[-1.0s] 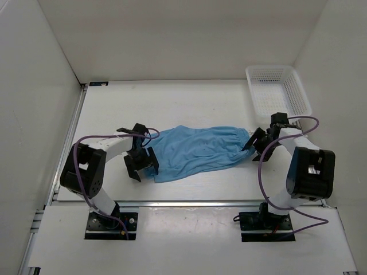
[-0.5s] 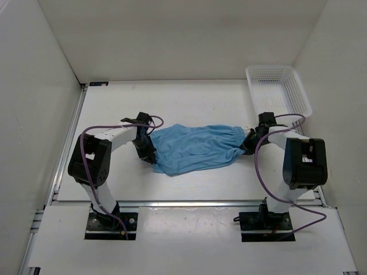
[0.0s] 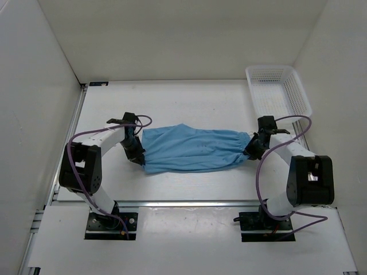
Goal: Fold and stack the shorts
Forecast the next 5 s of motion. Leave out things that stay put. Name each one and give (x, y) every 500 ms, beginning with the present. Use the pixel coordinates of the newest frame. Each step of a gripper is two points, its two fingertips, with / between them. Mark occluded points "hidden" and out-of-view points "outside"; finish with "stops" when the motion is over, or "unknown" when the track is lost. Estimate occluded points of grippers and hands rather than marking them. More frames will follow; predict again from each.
light blue shorts: (192, 150) (193, 153) (192, 152) (180, 150) (170, 155) (162, 155) (161, 153) (162, 152) (160, 151) (157, 153) (157, 153)
robot's left gripper: (143, 164)/(144, 164) (140, 150)/(146, 147) (143, 156)/(144, 156) (146, 155)/(146, 155) (146, 155)/(146, 155) (130, 154)/(145, 144) (110, 141)/(123, 130) (140, 150)/(157, 144) (148, 142)/(148, 142) (125, 168)/(141, 160) (127, 169)/(142, 161)
robot's right gripper: (244, 156)/(245, 157) (245, 158)/(246, 159) (243, 150)/(245, 151) (207, 131)/(208, 131) (169, 142)/(171, 141) (156, 142)/(163, 139) (165, 145)/(175, 141) (183, 145)/(198, 145) (179, 154)/(191, 154) (176, 155)/(190, 155) (179, 161)/(179, 161)

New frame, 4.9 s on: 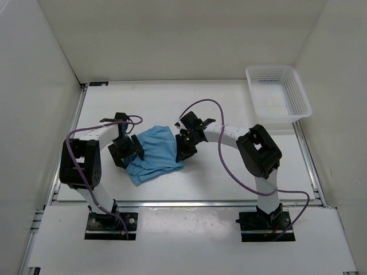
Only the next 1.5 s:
light blue shorts: (154, 155) (174, 146) (178, 144) (178, 144)
robot's left gripper: (126, 168)/(142, 160) (148, 152)/(163, 147) (134, 131)/(152, 126) (105, 130)/(124, 122)
robot's right gripper: (177, 160)/(178, 160) (198, 160)/(199, 161) (213, 129)/(233, 132) (243, 128)/(265, 134)

